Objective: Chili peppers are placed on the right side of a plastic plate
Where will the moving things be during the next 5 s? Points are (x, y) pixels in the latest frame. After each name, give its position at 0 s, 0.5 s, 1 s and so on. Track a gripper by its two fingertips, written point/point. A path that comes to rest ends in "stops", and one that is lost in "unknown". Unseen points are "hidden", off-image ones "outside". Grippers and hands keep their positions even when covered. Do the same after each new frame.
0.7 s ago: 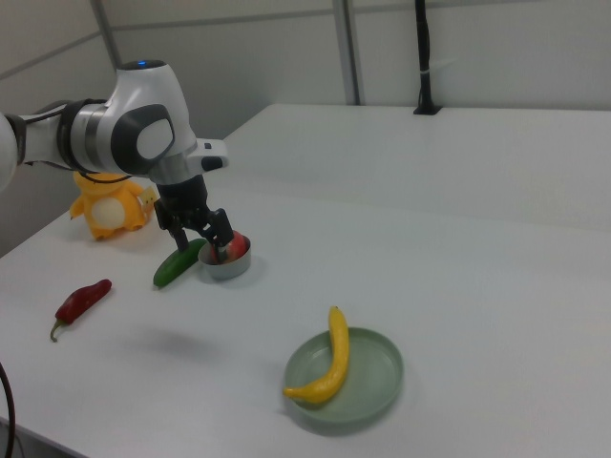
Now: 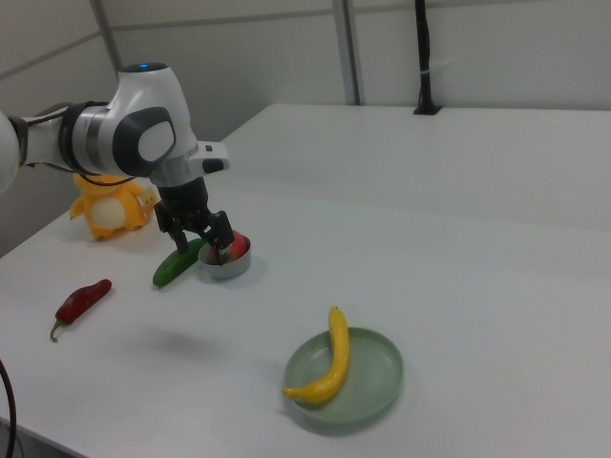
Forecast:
red chili pepper: (81, 303) (81, 303) (81, 303) (81, 303) (81, 303) (81, 303) (81, 303) (81, 303) (81, 303) (85, 304) (104, 279)
gripper: (223, 263)/(188, 253) (224, 266)/(188, 256) (223, 269)/(188, 259) (223, 269)/(187, 259) (215, 269)/(179, 259) (161, 269)/(130, 258) (120, 269)/(92, 255) (95, 281)/(68, 269) (94, 305)/(66, 295) (96, 306)/(79, 302) (97, 296)/(86, 293)

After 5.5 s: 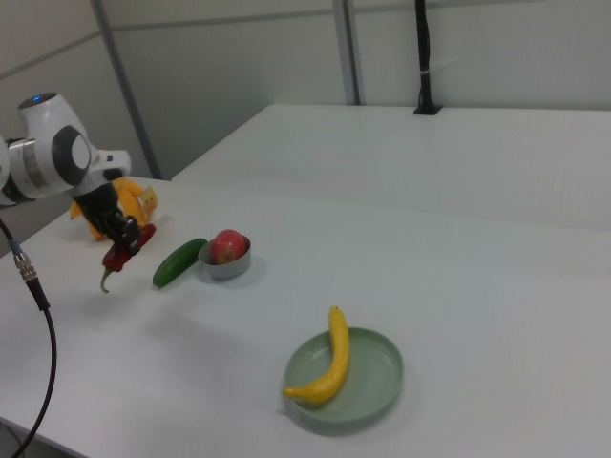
red chili pepper: (126, 250) (188, 249) (250, 249) (315, 269) (375, 320) (408, 366) (420, 386) (420, 390) (421, 395) stops
gripper: (136, 253)/(126, 250) (203, 233)/(193, 230) (260, 240)/(249, 236) (332, 265)/(318, 264) (394, 325)/(375, 323) (434, 378)/(414, 375) (449, 377)/(401, 369) (420, 324)/(378, 315) (332, 265)/(294, 253) (259, 236)/(221, 226) (240, 238)/(203, 229)

